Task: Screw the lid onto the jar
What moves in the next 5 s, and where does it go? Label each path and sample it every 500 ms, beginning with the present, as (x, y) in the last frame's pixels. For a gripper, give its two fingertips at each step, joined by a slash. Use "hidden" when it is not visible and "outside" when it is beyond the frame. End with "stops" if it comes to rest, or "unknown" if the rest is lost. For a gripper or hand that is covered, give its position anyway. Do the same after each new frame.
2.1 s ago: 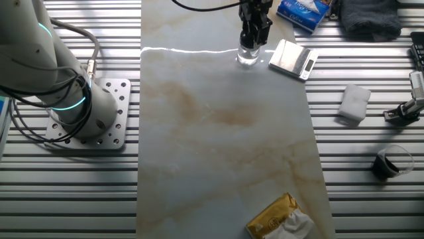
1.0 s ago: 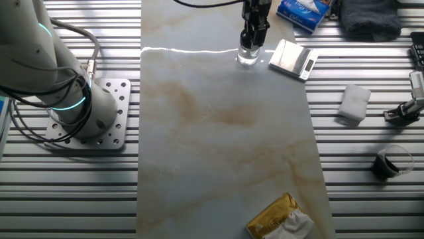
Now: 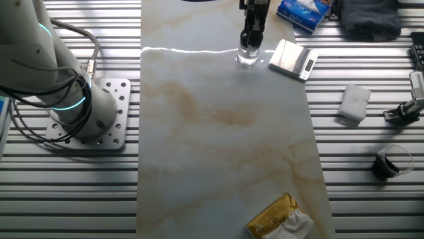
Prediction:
gripper: (251, 29)/(251, 46) (252, 29)/(249, 46) (253, 29)/(248, 46) (252, 29)/(249, 46) (252, 29)/(249, 46) (252, 29)/(249, 46) (252, 29)/(250, 46) (251, 26)/(250, 48) (249, 26)/(252, 48) (247, 26)/(255, 47) (243, 22)/(259, 47)

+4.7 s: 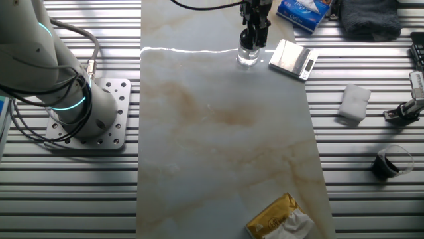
gripper: (246, 25)/(256, 47) (242, 22)/(260, 46) (242, 27)/(260, 44) (241, 27)/(260, 43) (240, 28)/(262, 42) (240, 28)/(262, 42) (240, 29)/(261, 43) stops

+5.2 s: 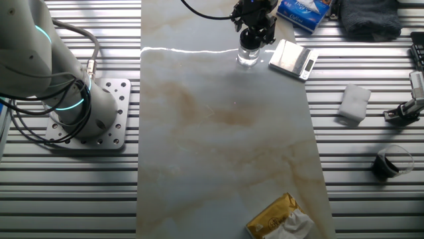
gripper: (240, 31)/(261, 46) (240, 31)/(261, 46) (242, 34)/(258, 45) (242, 33)/(258, 45) (243, 33)/(257, 46) (244, 32)/(256, 47) (245, 31)/(254, 47) stops

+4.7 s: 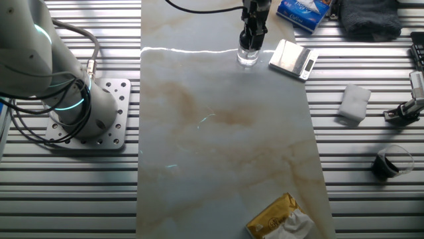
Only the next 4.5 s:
gripper: (247, 31)/(252, 48) (248, 30)/(251, 48) (248, 30)/(250, 48) (249, 30)/(250, 48) (248, 30)/(250, 48) (247, 28)/(250, 50) (247, 23)/(251, 52) (247, 14)/(253, 43) (246, 0)/(254, 28) outside/(249, 12)

